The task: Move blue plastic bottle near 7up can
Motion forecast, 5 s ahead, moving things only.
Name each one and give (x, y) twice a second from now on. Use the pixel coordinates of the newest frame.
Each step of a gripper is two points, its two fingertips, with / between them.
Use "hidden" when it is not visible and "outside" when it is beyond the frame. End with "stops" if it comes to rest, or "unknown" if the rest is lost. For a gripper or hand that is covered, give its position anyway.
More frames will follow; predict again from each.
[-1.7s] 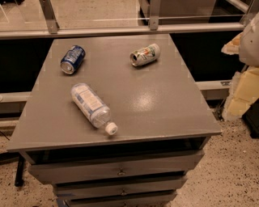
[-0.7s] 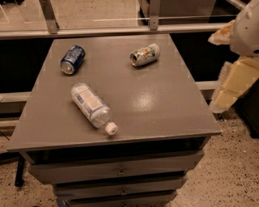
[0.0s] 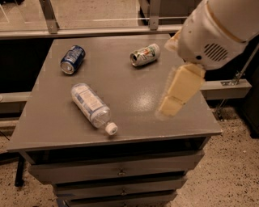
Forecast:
clear plastic bottle with blue label: (93, 108) (93, 108) (93, 108) (93, 108) (93, 108) (93, 108) (93, 108) (92, 108) (88, 108) (103, 105) (127, 99)
robot gripper: (162, 116)/(166, 46) (157, 116)/(165, 47) (130, 123)/(152, 57) (95, 130)/(132, 72) (83, 132)/(122, 82) (80, 135)/(118, 90) (79, 137)/(116, 95) (79, 129)/(109, 98) (83, 121)/(101, 105) (98, 118)/(116, 102) (122, 111)/(140, 95)

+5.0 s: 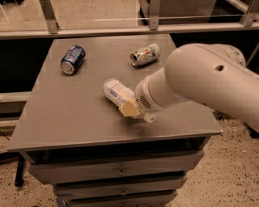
clear plastic bottle with blue label: (127, 99) (148, 93) (169, 86) (174, 79) (170, 74) (165, 72) (162, 73) (163, 73) (163, 76) (162, 78) (161, 78)
robot gripper: (122, 111)/(140, 95) (143, 104)/(160, 88) (164, 97)/(181, 81) (169, 90)/(185, 75) (165, 85)/(182, 70) (160, 82)/(177, 67) (157, 83)/(174, 68) (158, 84)/(174, 69) (154, 85)/(177, 66) (148, 87)/(180, 62) (148, 89)/(184, 61)

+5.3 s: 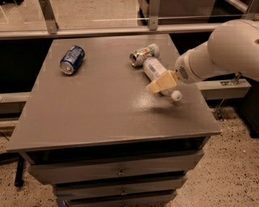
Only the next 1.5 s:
robot gripper: (149, 89)/(186, 61) (162, 97)/(196, 66) (175, 105)/(206, 72) (183, 110)/(212, 75)

